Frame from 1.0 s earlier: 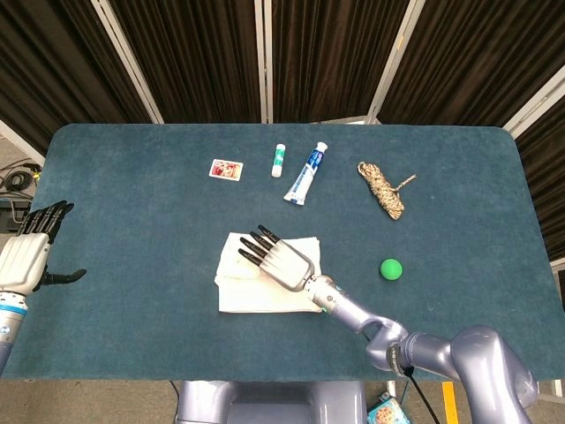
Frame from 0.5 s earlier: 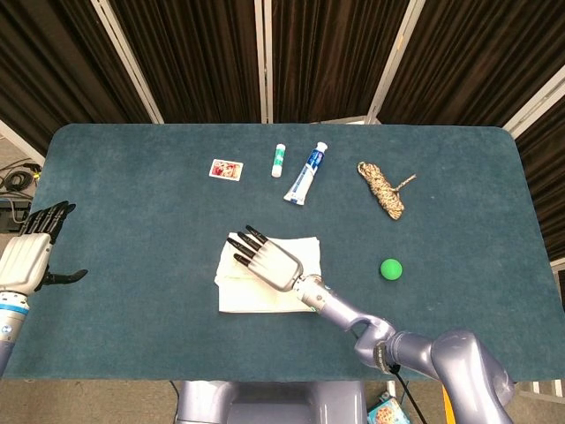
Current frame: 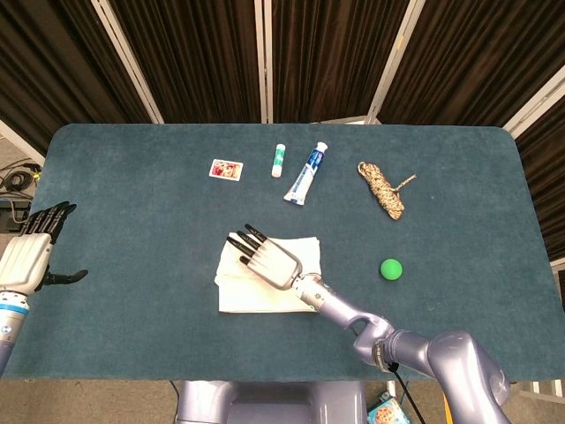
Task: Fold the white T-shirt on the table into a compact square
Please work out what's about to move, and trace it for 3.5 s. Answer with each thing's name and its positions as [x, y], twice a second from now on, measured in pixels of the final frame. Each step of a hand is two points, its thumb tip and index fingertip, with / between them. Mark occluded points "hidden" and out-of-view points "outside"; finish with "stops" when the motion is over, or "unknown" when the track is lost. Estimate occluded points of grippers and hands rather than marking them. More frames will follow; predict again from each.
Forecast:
left robot hand: [87, 271]/[76, 206] [86, 270]/[73, 204] [84, 269]/[70, 203] [82, 267]/[68, 201] [83, 267]/[69, 201] [81, 269]/[67, 202] [73, 273]/[54, 206] [66, 287]/[49, 220]
right robot hand: [247, 264]/[240, 258] [240, 259]/[233, 253] [232, 253]/[225, 247] [231, 243]/[222, 233] [230, 232]/[213, 211] [264, 229]/[243, 196] [347, 240]/[326, 194] [413, 272]/[408, 212]

